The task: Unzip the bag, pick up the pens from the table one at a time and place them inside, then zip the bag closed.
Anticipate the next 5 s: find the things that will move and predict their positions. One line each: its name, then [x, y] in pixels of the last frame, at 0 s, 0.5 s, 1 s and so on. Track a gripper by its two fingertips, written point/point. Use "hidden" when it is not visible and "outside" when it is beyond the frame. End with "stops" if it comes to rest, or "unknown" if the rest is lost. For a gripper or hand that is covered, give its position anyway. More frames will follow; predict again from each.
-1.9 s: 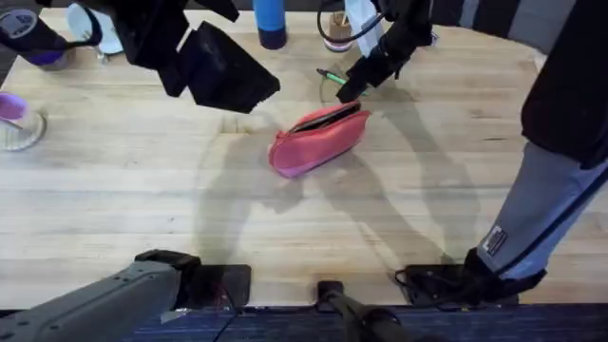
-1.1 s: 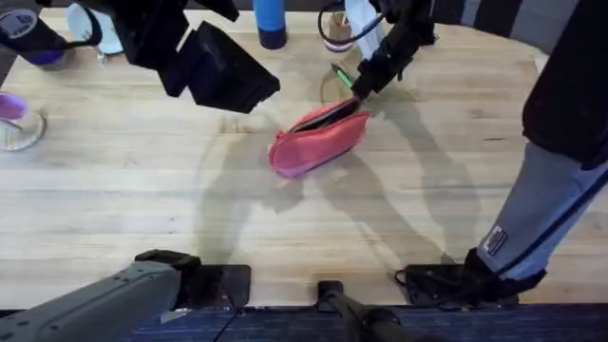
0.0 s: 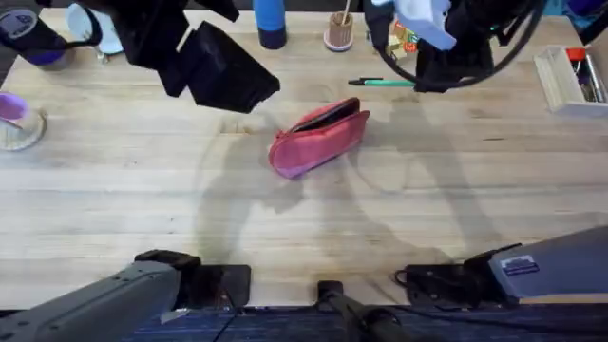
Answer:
green pen with black cap: [388, 83] [375, 78] [364, 101] [352, 108] [342, 118] [331, 128] [330, 128] [331, 126] [331, 126] [331, 126] hidden
robot's left gripper: [239, 16]/[276, 76] [239, 16]/[276, 76] [239, 16]/[276, 76] [239, 17]/[275, 77] [239, 17]/[275, 77] [239, 16]/[276, 76] [234, 15]/[271, 77] [177, 13]/[227, 88] [201, 58]/[233, 116] [215, 109]/[238, 152] [213, 101]/[235, 144]
robot's right gripper: [415, 83]/[415, 83] [408, 71]/[408, 71] [390, 90]/[389, 90] [377, 95]/[377, 95] [342, 117]/[342, 117] [345, 137]/[311, 110] [349, 143]/[316, 114] [355, 128]/[327, 84] [369, 104]/[360, 43] [371, 98]/[373, 33] [370, 99]/[372, 34]

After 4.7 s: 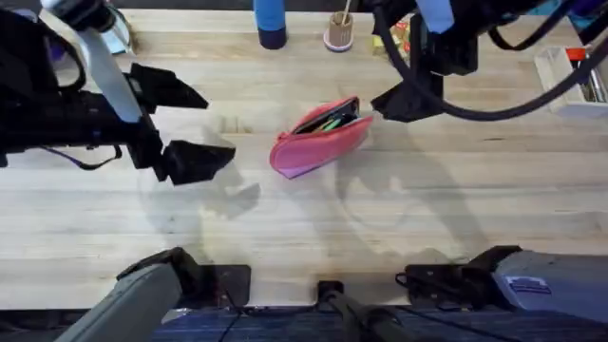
robot's left gripper: [208, 105]/[233, 147] [222, 109]/[241, 155] [230, 117]/[245, 160] stops
robot's right gripper: [371, 98]/[373, 33] [370, 99]/[372, 34] [358, 99]/[373, 41] [304, 110]/[328, 61] [285, 127]/[318, 95] [279, 120]/[316, 94] [261, 130]/[297, 105] [263, 140]/[295, 117] [273, 139]/[290, 127] [282, 134]/[282, 134] [275, 121]/[275, 121]

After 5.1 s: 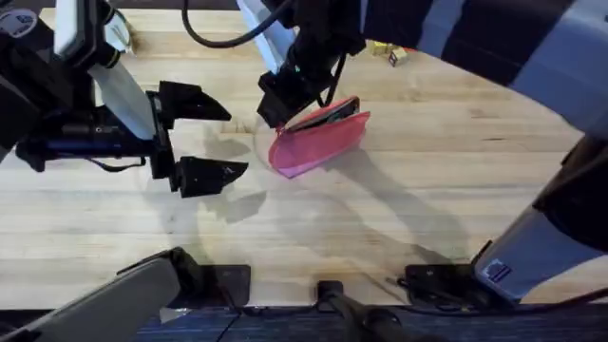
robot's left gripper: [230, 118]/[245, 161] [232, 117]/[247, 160] [246, 128]/[255, 167] [249, 134]/[256, 168] [237, 132]/[247, 166] [224, 127]/[233, 167] stops
robot's right gripper: [275, 120]/[275, 120] [278, 114]/[279, 114] [282, 106]/[282, 106] [287, 112]/[287, 112] [286, 122]/[325, 99] [266, 130]/[319, 123] [252, 119]/[309, 128] [245, 125]/[302, 139] [254, 118]/[309, 134] [254, 113]/[307, 135] [251, 123]/[297, 148]

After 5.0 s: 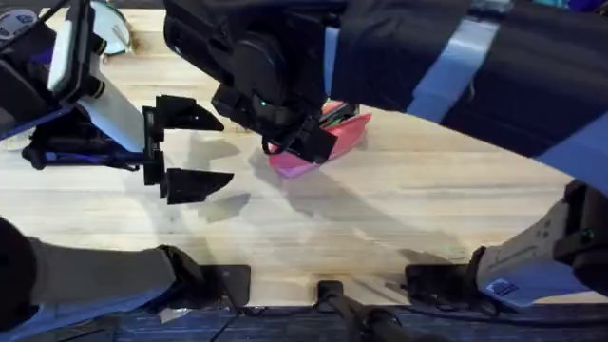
robot's left gripper: [223, 128]/[231, 171] [223, 128]/[231, 171] [223, 128]/[231, 171] [223, 128]/[231, 171] [223, 128]/[231, 171] [223, 128]/[231, 171] [223, 128]/[231, 172] [223, 128]/[231, 171] [234, 130]/[239, 174] [256, 123]/[261, 164] [266, 128]/[274, 163]
robot's right gripper: [251, 123]/[297, 148] [253, 130]/[294, 151] [256, 128]/[295, 148] [257, 130]/[292, 148] [264, 134]/[284, 144] [273, 139]/[278, 141] [276, 140]/[276, 140] [276, 126]/[277, 126] [278, 118]/[278, 118] stops

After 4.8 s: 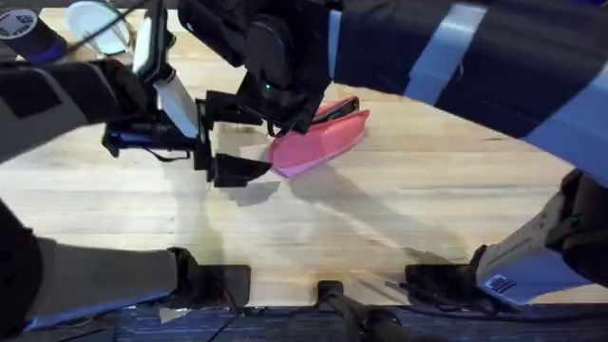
robot's left gripper: [262, 123]/[270, 161] [269, 126]/[277, 159] [281, 129]/[286, 161] [283, 144]/[283, 144] [283, 144]/[283, 144] [283, 144]/[283, 144] [282, 141]/[282, 141] stops
robot's right gripper: [277, 116]/[278, 116] [277, 116]/[277, 116] [276, 115]/[277, 115] [279, 115]/[279, 115] [319, 93]/[319, 93] [387, 83]/[387, 83] [378, 67]/[378, 67] [338, 68]/[353, 63] [312, 101]/[346, 77] [308, 108]/[339, 81] [305, 105]/[336, 78]

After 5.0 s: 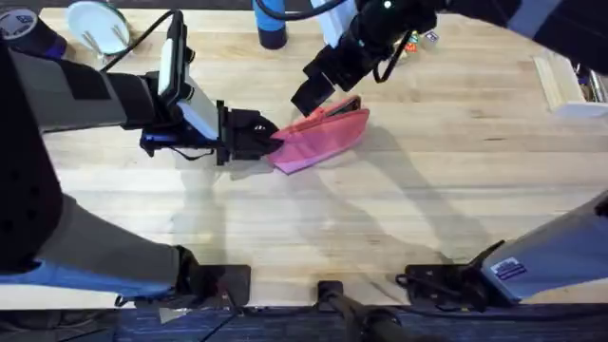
robot's left gripper: [282, 137]/[282, 137] [282, 138]/[282, 138] [282, 138]/[282, 138] [282, 138]/[282, 138] [282, 138]/[282, 138] [283, 138]/[283, 138] [285, 138]/[285, 138] [284, 138]/[284, 138] [281, 129]/[284, 151] [276, 124]/[281, 161] [224, 46]/[240, 95]
robot's right gripper: [305, 105]/[336, 78] [304, 120]/[333, 95] [313, 113]/[324, 104] [319, 108]/[319, 108] [330, 111]/[330, 111] [373, 92]/[373, 92] [385, 93]/[385, 93] [398, 96]/[440, 91] [424, 72]/[477, 63] [427, 86]/[479, 76] [435, 77]/[489, 66]

